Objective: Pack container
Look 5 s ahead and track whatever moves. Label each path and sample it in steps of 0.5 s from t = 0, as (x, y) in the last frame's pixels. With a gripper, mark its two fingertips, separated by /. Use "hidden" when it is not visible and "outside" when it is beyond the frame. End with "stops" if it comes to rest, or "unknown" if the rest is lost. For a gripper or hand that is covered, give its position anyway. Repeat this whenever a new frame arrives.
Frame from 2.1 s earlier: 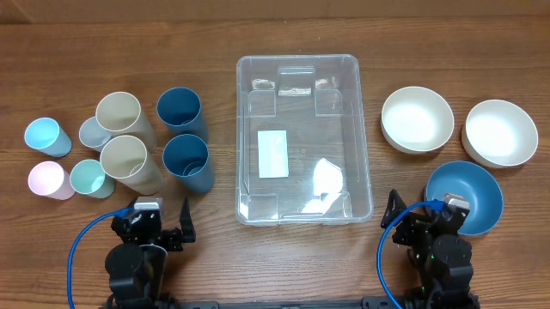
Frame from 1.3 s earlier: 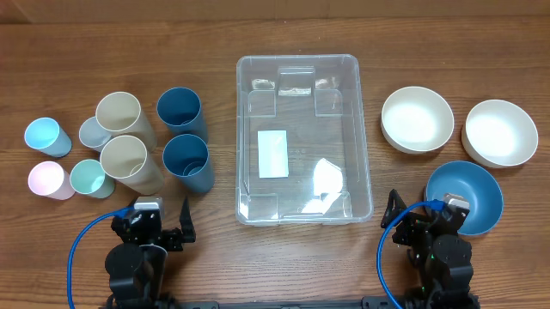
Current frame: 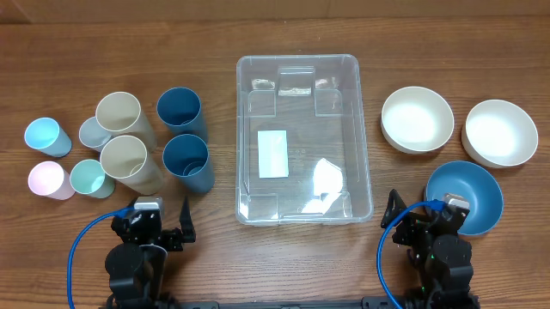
robot's left gripper: (139, 200)/(185, 198) (139, 200)/(185, 198) (139, 200)/(185, 198) (139, 200)/(185, 198) (139, 200)/(185, 198) (139, 200)/(185, 198) (139, 200)/(185, 198) (139, 200)/(185, 198) (140, 199)/(186, 198) (137, 184)/(184, 183) (110, 129)/(164, 126)
robot's right gripper: (393, 193)/(432, 203) (393, 192)/(432, 203) (393, 193)/(432, 203) (393, 192)/(432, 203) (393, 193)/(432, 203) (393, 192)/(432, 203) (393, 193)/(432, 203) (393, 192)/(432, 203) (393, 192)/(432, 203) (385, 189)/(423, 196) (381, 174)/(419, 178)

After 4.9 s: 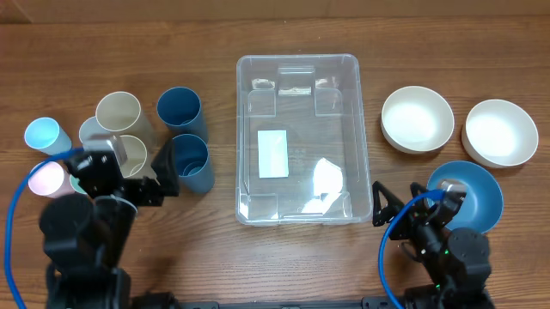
cream bowl: (500, 133) (500, 133) (500, 133) (502, 136) (501, 138) (501, 141) (500, 143) (500, 142) (492, 130) (471, 76) (307, 105)
robot's left gripper: (115, 141)/(168, 138) (108, 104)/(160, 96) (113, 120)/(164, 111) (120, 121)/(169, 113) (131, 126)/(176, 117) (141, 132)/(183, 123) (143, 125)/(184, 115) (109, 78)/(160, 69) outside/(82, 54) outside/(82, 61) outside/(82, 61)
robot's right gripper: (376, 183)/(412, 184) (394, 115)/(443, 123) (478, 126)/(506, 160) (497, 131)/(514, 166) (508, 123)/(525, 160) (527, 122)/(546, 162) (514, 144)/(530, 183) (494, 149)/(506, 177) (499, 163)/(500, 163) (482, 106)/(482, 106) (338, 104)/(338, 104)

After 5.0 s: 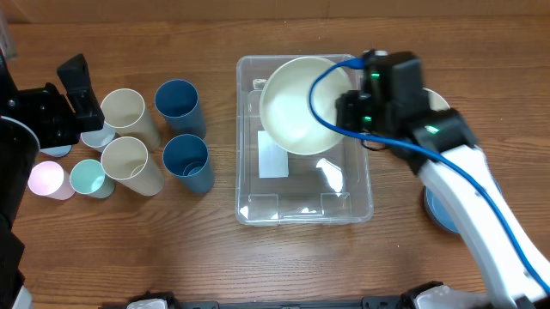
cream bowl: (307, 105) (289, 100) (292, 121) (291, 121) (291, 121) (291, 121) (291, 121) (291, 121) (291, 121) (289, 116) (284, 109)
cream bowl: (417, 120) (417, 120) (417, 120) (417, 120) (417, 120) (424, 106) (360, 85) (307, 96) (292, 118) (289, 112) (285, 106)
robot's right gripper: (338, 104)/(338, 104) (319, 101)/(319, 101) (313, 94)/(334, 94) (440, 83)/(468, 99) (450, 105)/(473, 124) (445, 126)/(445, 126) (411, 77)/(411, 77) (319, 113)/(321, 113) (317, 135)/(328, 137) (304, 149)/(311, 150) (312, 135)/(328, 136)

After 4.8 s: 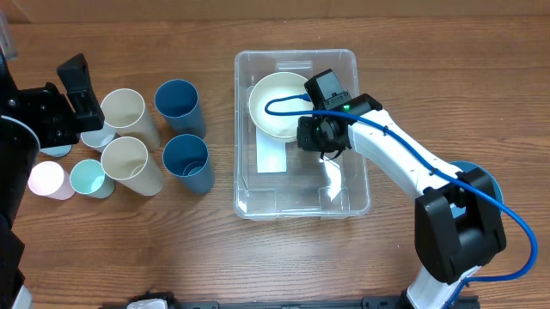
blue bowl: (464, 198) (464, 198) (464, 198) (463, 197) (455, 186) (329, 112) (289, 101) stops
robot's left gripper: outside/(82, 61) outside/(82, 61) outside/(82, 61) outside/(82, 61) outside/(82, 61) outside/(82, 61) outside/(82, 61) outside/(82, 61) outside/(85, 63) (28, 115)/(94, 88) outside/(13, 102)
robot's right gripper: (305, 142)/(312, 143) (429, 116)/(457, 137) (497, 197)/(513, 235) (466, 222)/(471, 239) (465, 221)/(465, 221) (376, 101)/(376, 102) (319, 100)/(320, 100) (355, 57)/(394, 66) (514, 66)/outside stops

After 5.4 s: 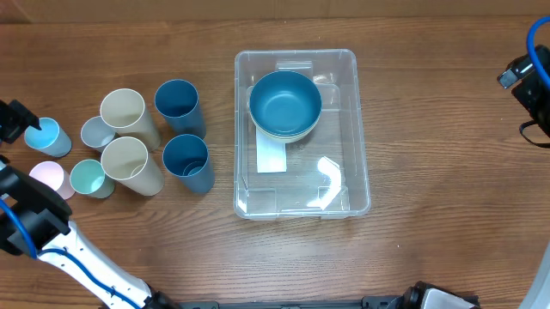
small light blue cup: (47, 137) (46, 136) (42, 56) (170, 61) (335, 127) (332, 134) stops
robot's left gripper: (10, 159)/(39, 129) (29, 148)/(34, 143) outside (218, 58)/(218, 58) (327, 113)/(327, 114) (319, 122)/(324, 125) (124, 49)/(176, 47) outside/(16, 173) (28, 186)/(44, 162) (38, 186)/(54, 166) (28, 195)/(47, 172)

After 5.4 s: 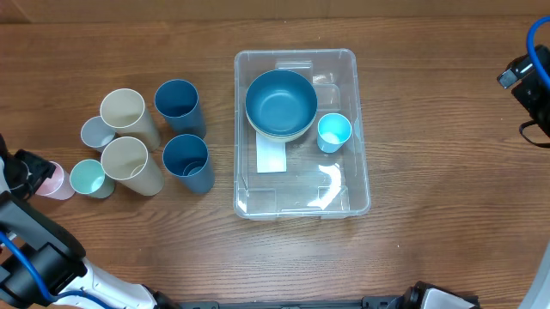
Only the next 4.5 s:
small pink cup: (51, 180) (30, 142) (121, 99) (307, 104) (334, 127) stops
small grey cup: (101, 136) (101, 136) (101, 136) (101, 136) (101, 136) (101, 136) (101, 136) (101, 136) (74, 88) (47, 40)
robot's left gripper: (29, 203)/(48, 179) (44, 190)/(44, 190) (104, 53)/(104, 53) (315, 98)/(316, 98) (320, 103)/(331, 113) (121, 53)/(165, 51) (37, 139)/(56, 121) (80, 145)/(96, 134) (83, 143)/(83, 143) (101, 41)/(102, 41)

